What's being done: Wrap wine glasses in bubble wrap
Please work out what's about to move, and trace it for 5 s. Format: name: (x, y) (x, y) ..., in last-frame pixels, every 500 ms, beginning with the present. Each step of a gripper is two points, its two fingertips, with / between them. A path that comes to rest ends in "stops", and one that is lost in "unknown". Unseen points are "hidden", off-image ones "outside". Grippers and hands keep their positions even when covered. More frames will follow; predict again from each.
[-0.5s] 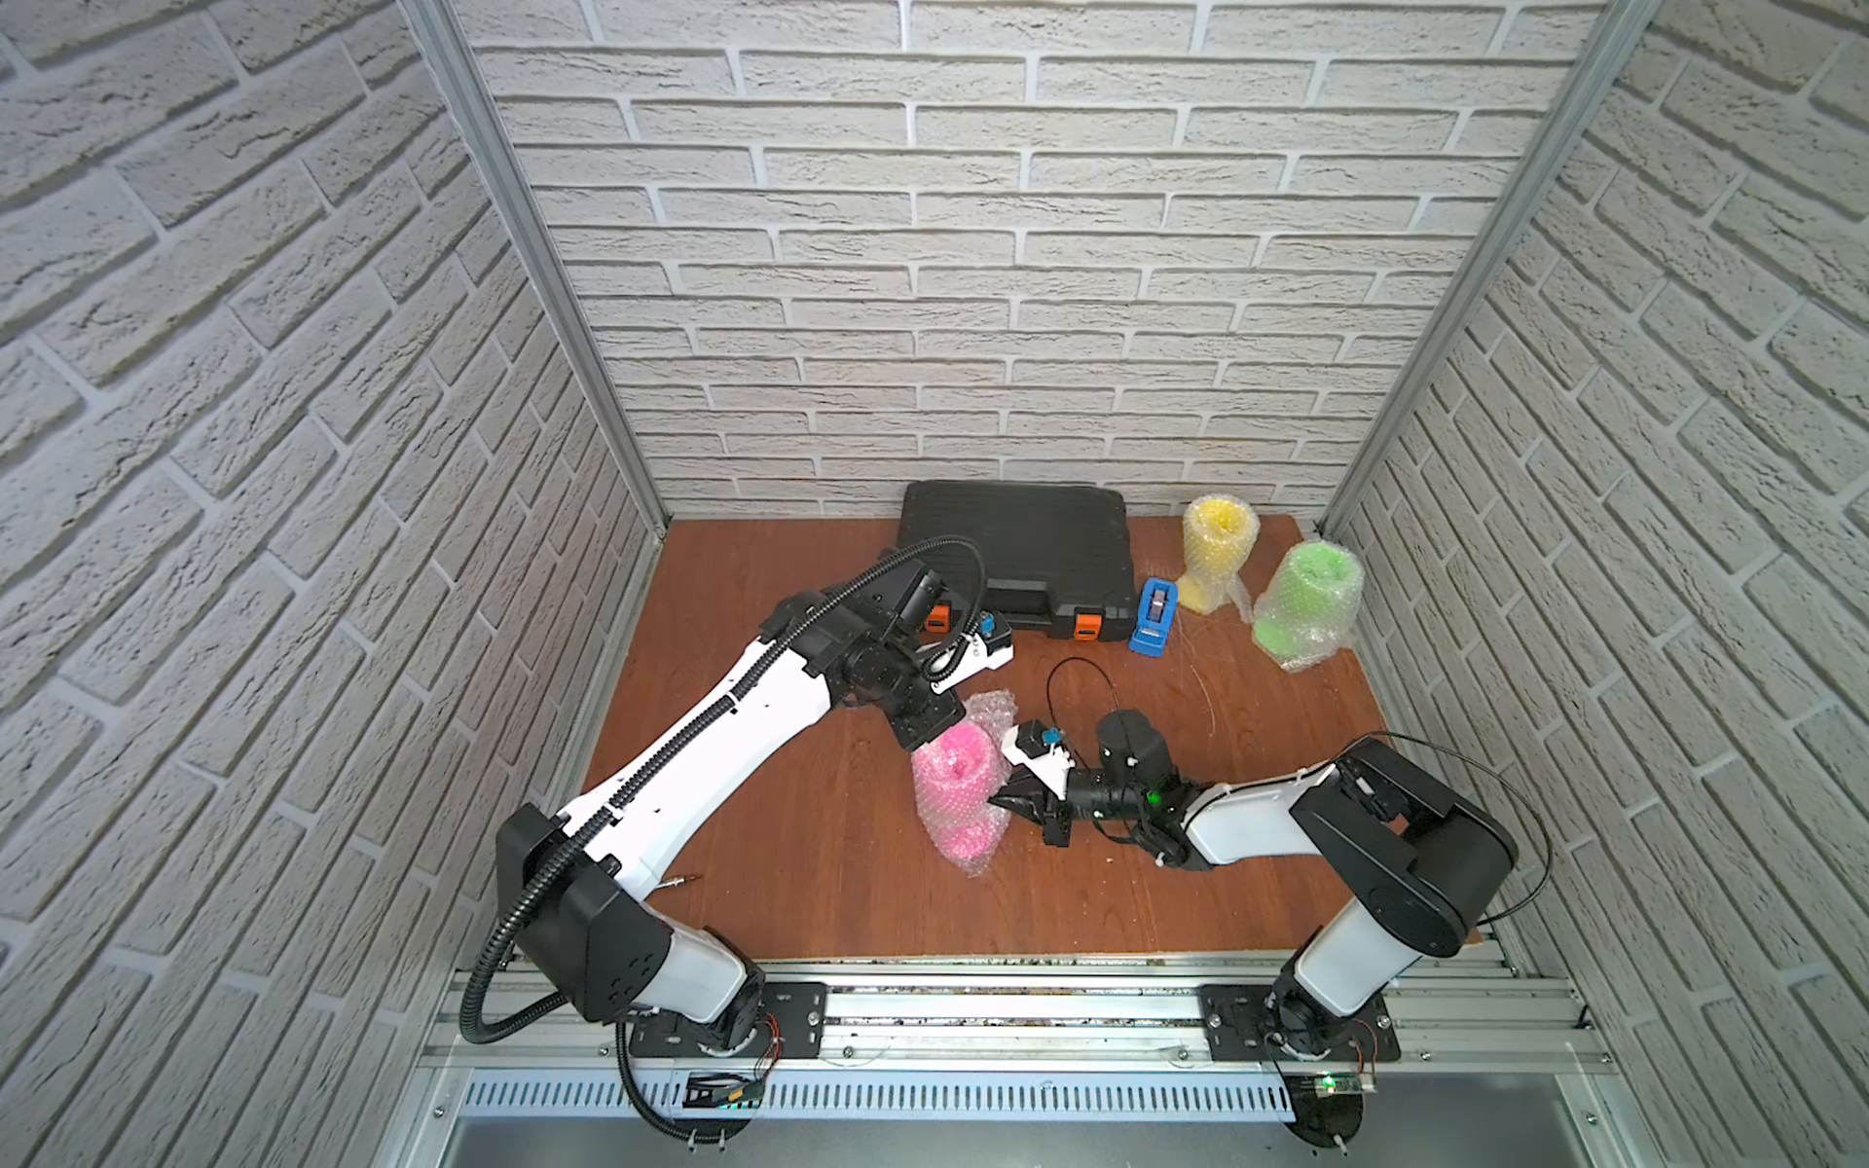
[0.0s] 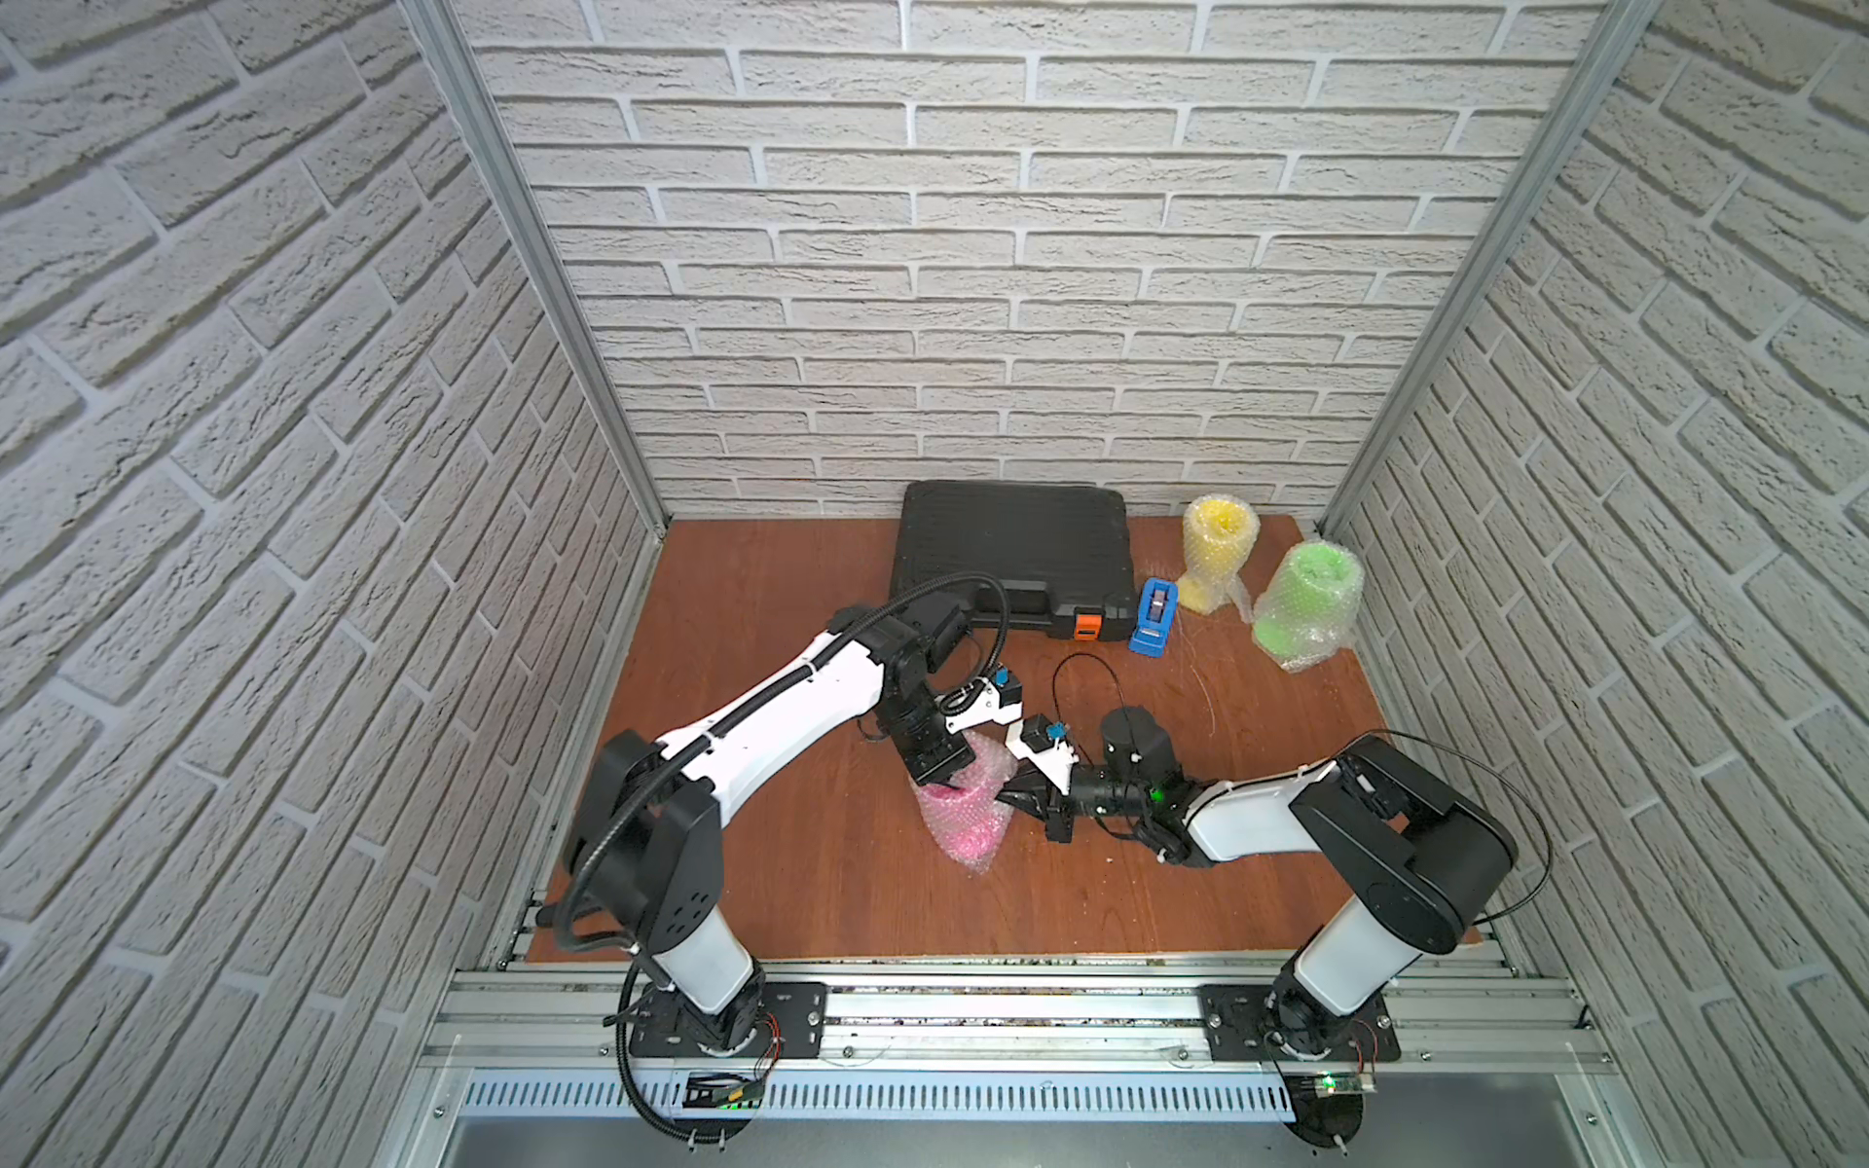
pink wine glass in bubble wrap: (967, 800) (967, 796) (967, 793) (968, 790) (970, 788) (970, 785) (908, 725) (855, 669) (835, 625) (831, 605) (829, 604)
robot's left gripper: (961, 786)/(961, 787) (960, 748)/(973, 768) (953, 698)/(976, 735) (976, 758)/(978, 760) (942, 692)/(964, 713) (894, 733)/(928, 738) (917, 729)/(920, 730) (798, 624)/(802, 624) (785, 579)/(788, 579) (759, 561)/(810, 565) (721, 561)/(797, 564)
robot's right gripper: (989, 790)/(989, 789) (991, 787)/(991, 786) (991, 786)/(991, 785) (991, 787)/(992, 786) (992, 787)/(992, 786) (992, 788)/(992, 787) (994, 791)/(1001, 774) (1029, 763)/(1044, 738) (1057, 759)/(1074, 736) (1088, 752)/(1111, 727) (1136, 707)/(1208, 677)

